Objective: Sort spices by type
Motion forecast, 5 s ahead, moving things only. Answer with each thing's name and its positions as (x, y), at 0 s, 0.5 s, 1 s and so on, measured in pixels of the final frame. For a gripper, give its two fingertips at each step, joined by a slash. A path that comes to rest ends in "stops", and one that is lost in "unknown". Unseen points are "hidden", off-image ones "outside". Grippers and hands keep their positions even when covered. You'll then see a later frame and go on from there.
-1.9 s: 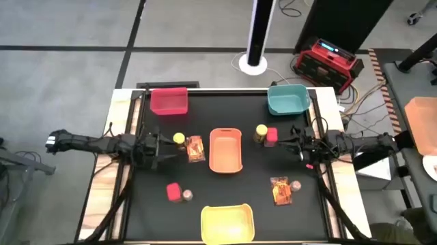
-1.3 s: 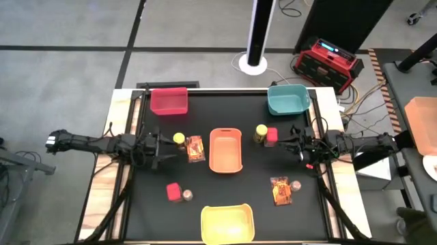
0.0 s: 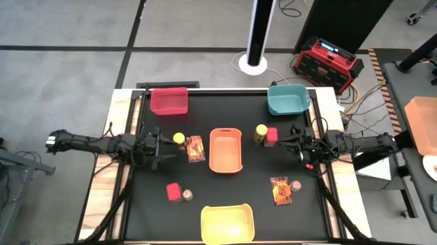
left gripper: (177, 144)/(177, 155) (177, 144)/(177, 155) (177, 144)/(177, 155) (174, 137)/(174, 149) (173, 134)/(172, 146) (173, 134)/(172, 146) (173, 133)/(171, 144) (173, 130)/(171, 142) stops
right gripper: (277, 142)/(278, 144) (277, 142)/(278, 144) (277, 142)/(278, 144) (279, 135)/(279, 138) (279, 133)/(280, 136) (279, 134)/(281, 138) (280, 137)/(281, 141) (282, 139)/(283, 144) (282, 143)/(284, 147) (272, 171)/(283, 170) (272, 186)/(286, 185)

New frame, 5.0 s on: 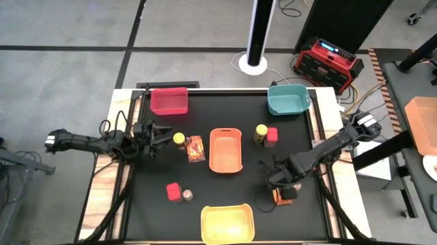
orange spice packet: (281, 191) (281, 191) (279, 191) (278, 191) (272, 185) (251, 157) (239, 148) (227, 141) stops
right gripper: (272, 186)/(286, 185) (272, 189)/(287, 189) (273, 191)/(285, 191) (275, 192)/(281, 191) (271, 185)/(275, 184) (252, 159)/(255, 155) (239, 151)/(243, 148) (227, 144)/(231, 142) stops

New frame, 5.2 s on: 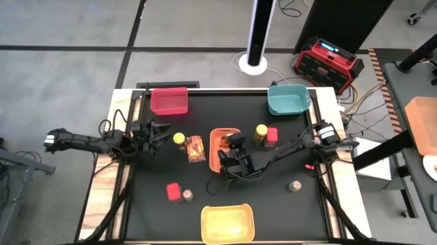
left gripper: (171, 125)/(170, 135) (171, 125)/(171, 135) (172, 125)/(171, 135) (172, 125)/(171, 135) (172, 125)/(171, 135) (172, 125)/(171, 135) (172, 125)/(171, 135) (174, 126)/(173, 137) (178, 130)/(178, 140) (183, 135)/(184, 145) (172, 142)/(171, 152)
right gripper: (227, 144)/(231, 142) (227, 144)/(231, 142) (227, 144)/(232, 142) (226, 145)/(234, 141) (225, 145)/(236, 141) (224, 145)/(237, 140) (238, 145)/(247, 137) (255, 153)/(264, 144) (261, 160)/(272, 153) (262, 164)/(275, 158) (263, 164)/(277, 160)

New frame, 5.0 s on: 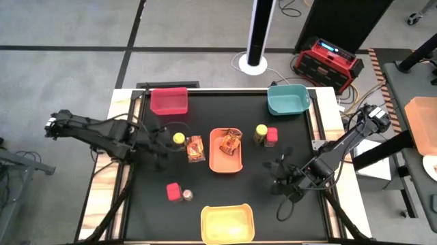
spice jar with yellow lid: (180, 142) (180, 142) (180, 142) (180, 142) (180, 142) (181, 142) (191, 142) (204, 141) (217, 141) (223, 141) (229, 141)
left gripper: (172, 142)/(171, 152) (175, 141)/(173, 153) (180, 138)/(175, 152) (185, 139)/(178, 152) (186, 140)/(178, 152) (186, 141)/(179, 151) (196, 139)/(192, 150) (209, 137)/(207, 149) (222, 135)/(222, 148) (227, 134)/(226, 149) (233, 133)/(231, 151)
right gripper: (263, 164)/(277, 160) (263, 163)/(277, 159) (263, 163)/(277, 159) (263, 162)/(277, 159) (263, 161)/(277, 158) (263, 161)/(277, 158) (256, 160)/(267, 152) (248, 158)/(256, 145) (240, 156)/(244, 137) (239, 153)/(242, 138) (237, 150)/(240, 139)

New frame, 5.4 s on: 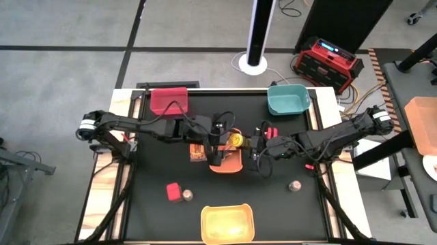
spice jar with yellow lid: (234, 142) (253, 100) (277, 86) (287, 91) (292, 95) (290, 93) (280, 95) (266, 110) (256, 112) (250, 112) (249, 113)
left gripper: (237, 133)/(234, 152) (220, 114)/(224, 136) (208, 114)/(208, 136) (204, 111)/(208, 133) (203, 111)/(209, 133) (204, 111)/(210, 133) (212, 116)/(214, 137) (227, 128)/(226, 149) (230, 121)/(233, 142) (237, 112)/(240, 134) (240, 112)/(241, 131)
right gripper: (236, 148)/(238, 140) (249, 105)/(257, 98) (272, 90)/(283, 87) (281, 94)/(293, 93) (285, 98)/(298, 97) (284, 96)/(296, 95) (275, 99)/(286, 95) (262, 116)/(271, 108) (253, 119)/(261, 110) (248, 120)/(256, 110) (247, 120)/(255, 111)

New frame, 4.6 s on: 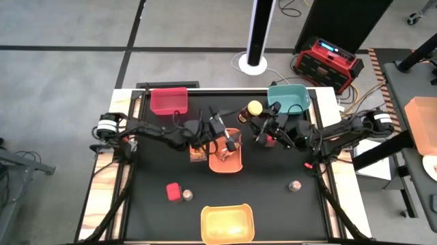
spice jar with yellow lid: (249, 112) (249, 113) (248, 114) (248, 117) (248, 122) (248, 127) (249, 128) (261, 106) (280, 93) (285, 92) (285, 96)
left gripper: (239, 111)/(241, 133) (240, 112)/(242, 131) (241, 113)/(242, 129) (242, 115)/(243, 129) (242, 118)/(244, 132) (242, 122)/(245, 134) (242, 122)/(245, 136) (240, 115)/(242, 132) (230, 116)/(241, 134) (226, 118)/(240, 135) (226, 118)/(240, 135)
right gripper: (247, 120)/(255, 110) (247, 120)/(255, 111) (246, 121)/(254, 112) (248, 124)/(254, 114) (251, 129)/(254, 117) (253, 133)/(254, 120) (253, 134)/(253, 123) (264, 112)/(265, 101) (277, 93)/(286, 89) (281, 90)/(292, 90) (280, 94)/(291, 94)

